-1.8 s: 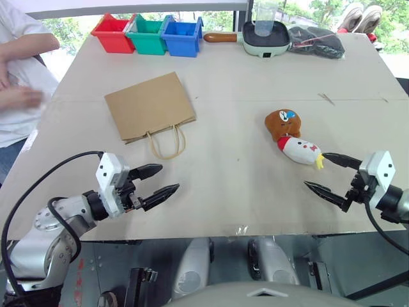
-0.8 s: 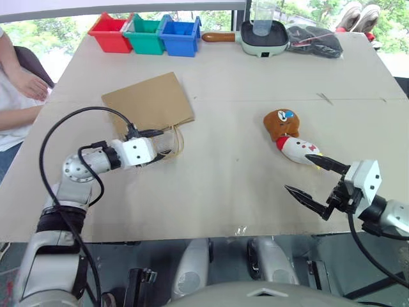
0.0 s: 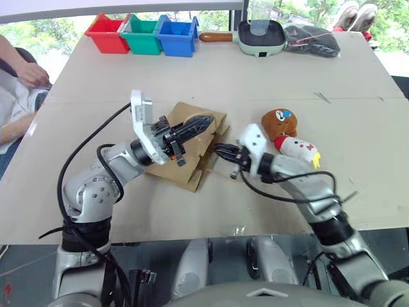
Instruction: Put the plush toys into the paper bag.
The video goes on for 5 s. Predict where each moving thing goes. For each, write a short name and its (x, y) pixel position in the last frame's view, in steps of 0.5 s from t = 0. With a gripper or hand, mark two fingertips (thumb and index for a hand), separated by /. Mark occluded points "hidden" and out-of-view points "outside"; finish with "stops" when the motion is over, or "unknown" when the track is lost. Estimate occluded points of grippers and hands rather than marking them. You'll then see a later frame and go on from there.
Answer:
brown paper bag: (185, 146) (179, 142) (183, 136) (184, 139) (185, 141) (186, 143) (178, 144) (171, 152) (188, 143) (199, 138) (195, 141)
white chicken plush toy: (300, 151) (300, 151) (300, 151) (300, 151) (262, 147) (224, 143) (191, 141) (188, 147) (201, 130) (210, 123) (203, 125)
brown bear plush toy: (282, 125) (282, 125) (282, 125) (282, 125) (282, 125) (282, 125) (281, 125) (279, 126) (274, 117) (258, 84) (270, 35)
left gripper: (212, 116)/(214, 118) (181, 75)/(184, 77) (166, 59)/(169, 61) (203, 91)/(205, 93) (209, 90)/(212, 92) (216, 89)/(218, 90) (215, 91)/(217, 93) (200, 94)/(202, 95) (186, 76)/(189, 78) (176, 100)/(179, 102) (170, 112)/(173, 114)
right gripper: (214, 145)/(213, 149) (196, 156)/(195, 159) (205, 154)/(204, 158) (263, 117)/(246, 136) (239, 123)/(228, 138) (215, 129)/(210, 140) (205, 127)/(201, 137) (266, 104)/(253, 123) (274, 100)/(267, 112) (261, 70)/(258, 79) (277, 19)/(272, 30)
human hand on the right: (31, 87)/(45, 86) (14, 90)/(26, 90) (3, 82)/(15, 83) (4, 97)/(11, 93) outside outside outside outside outside outside outside

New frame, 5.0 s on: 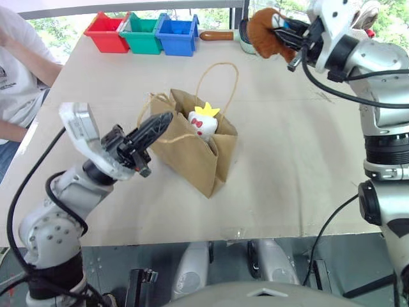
brown paper bag: (195, 141) (195, 142) (188, 165) (178, 189) (178, 184) (178, 182) (190, 154) (217, 127) (238, 118) (235, 114) (231, 108)
white chicken plush toy: (203, 125) (204, 126) (203, 155) (197, 187) (195, 179) (194, 177) (206, 152) (229, 130) (247, 123) (239, 119) hidden
brown bear plush toy: (270, 35) (186, 77) (188, 124) (197, 163) (193, 159) (192, 158) (205, 133) (230, 110) (248, 104) (242, 101) hidden
left gripper: (170, 112)/(173, 114) (171, 114)/(174, 116) (170, 115)/(173, 117) (171, 114)/(174, 116) (159, 114)/(162, 116) (156, 114)/(159, 117) (148, 83)/(151, 86) (172, 74)/(178, 83) (190, 98)/(199, 114) (196, 118)/(213, 135) (210, 118)/(225, 129)
right gripper: (277, 19)/(272, 30) (193, 60)/(187, 72) (181, 106)/(182, 122) (181, 145)/(189, 172) (236, 149)/(231, 164) (233, 152)/(228, 158) (225, 94)/(223, 96) (244, 71)/(233, 83) (273, 100)/(256, 124) (260, 119)/(252, 133) (231, 121)/(228, 125)

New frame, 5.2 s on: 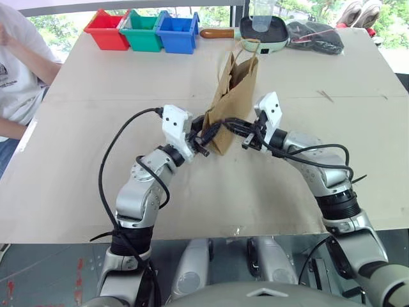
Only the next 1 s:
brown paper bag: (231, 106) (247, 116) (248, 124)
left gripper: (212, 114)/(222, 122) (212, 113)/(216, 116) (210, 107)/(217, 128)
right gripper: (225, 119)/(222, 123) (286, 130)/(268, 159) (317, 140)/(291, 174)

